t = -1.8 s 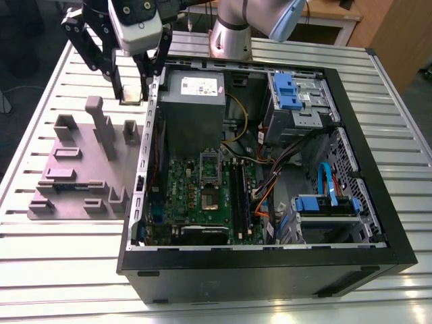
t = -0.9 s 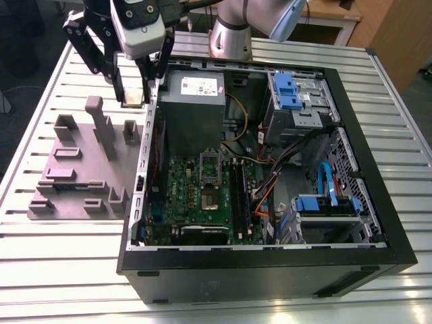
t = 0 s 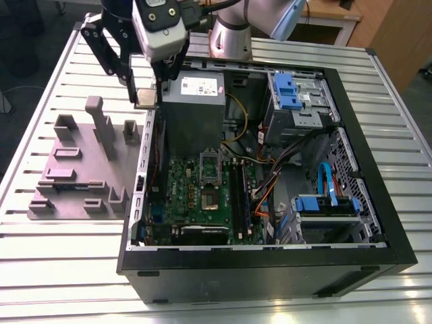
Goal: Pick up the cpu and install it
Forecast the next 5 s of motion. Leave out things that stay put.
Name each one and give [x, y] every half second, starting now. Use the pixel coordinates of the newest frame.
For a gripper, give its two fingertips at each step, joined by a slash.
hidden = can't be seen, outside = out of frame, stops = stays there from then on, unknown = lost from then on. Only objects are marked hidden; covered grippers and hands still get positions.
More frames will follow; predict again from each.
square silver CPU chip: [146, 98] [151, 98] [153, 99] [153, 99] [158, 99] [169, 100] [179, 101] [189, 102] [192, 102] [195, 103] [197, 103]
black two-finger gripper: [134, 101]/[159, 103] [138, 102]/[164, 103] [140, 102]/[166, 103] [140, 102]/[166, 103] [145, 103]/[171, 104] [156, 104]/[182, 105] [166, 104]/[192, 106] [176, 105]/[202, 107] [179, 106]/[205, 107] [182, 106]/[207, 107] [184, 107]/[210, 108]

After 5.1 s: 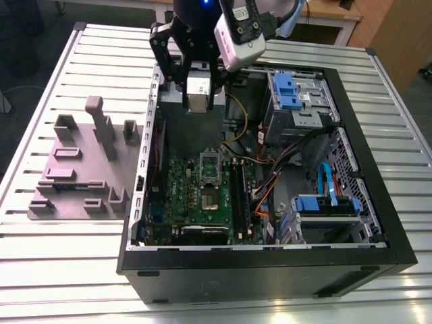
square silver CPU chip: [198, 103] [200, 104] [203, 104] [205, 104] [208, 105] [210, 105] [212, 105] stops
black two-finger gripper: [185, 107]/[211, 108] [187, 107]/[213, 108] [190, 107]/[216, 109] [193, 108]/[218, 109] [195, 108]/[221, 109] [198, 108]/[223, 110] [201, 109]/[226, 110] stops

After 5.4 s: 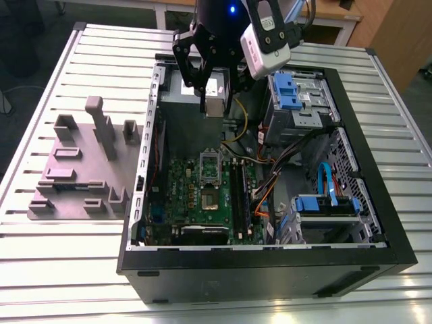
square silver CPU chip: [215, 108] [215, 109] [215, 110] [215, 111] [215, 113] [215, 115] [215, 116] [215, 117] [215, 117] [214, 118] [214, 122]
black two-finger gripper: [203, 111]/[227, 113] [203, 112]/[227, 114] [203, 113]/[227, 114] [203, 114]/[227, 115] [203, 116]/[227, 118] [203, 118]/[227, 120] [203, 119]/[227, 121] [203, 120]/[227, 121] [203, 120]/[227, 122] [203, 122]/[227, 123] [202, 125]/[227, 127]

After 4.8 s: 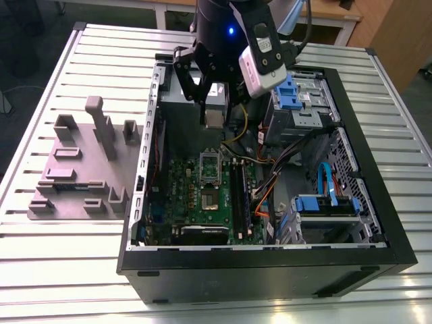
square silver CPU chip: [214, 119] [214, 125] [214, 131] [213, 137] [213, 142] [213, 146] [213, 149] [213, 153] [213, 155] [213, 158] [213, 160]
black two-finger gripper: [203, 123]/[227, 124] [202, 129]/[226, 130] [202, 135]/[226, 136] [202, 141]/[225, 142] [202, 145]/[225, 146] [202, 149]/[225, 151] [202, 153]/[224, 154] [201, 157]/[223, 158] [201, 159]/[223, 160] [201, 162]/[223, 162] [202, 164]/[223, 165]

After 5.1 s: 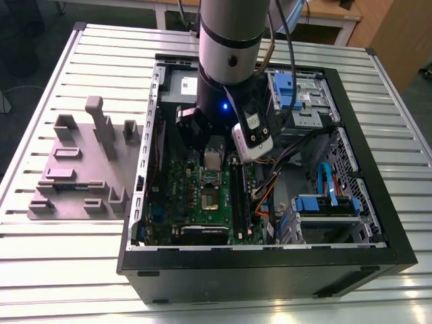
square silver CPU chip: [213, 161] [212, 164] [212, 167] [212, 168] [212, 170] [212, 174] [212, 178] [212, 182] [213, 186] stops
black two-finger gripper: [202, 164]/[223, 165] [201, 168]/[223, 169] [201, 170]/[223, 171] [201, 171]/[223, 173] [201, 174]/[223, 175] [201, 177]/[223, 178] [202, 181]/[223, 182] [202, 185]/[222, 186] [202, 190]/[222, 190] stops

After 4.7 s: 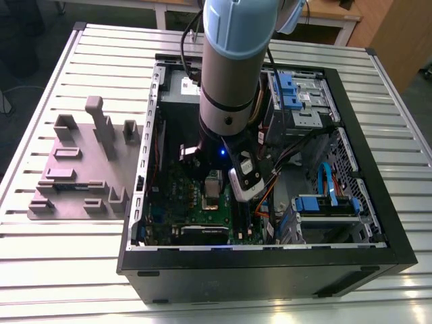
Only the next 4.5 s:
square silver CPU chip: [213, 188] [212, 190] [212, 192] [211, 194] stops
black two-finger gripper: [203, 192]/[222, 192] [203, 193]/[222, 194] [202, 195]/[222, 196] [202, 198]/[221, 198] stops

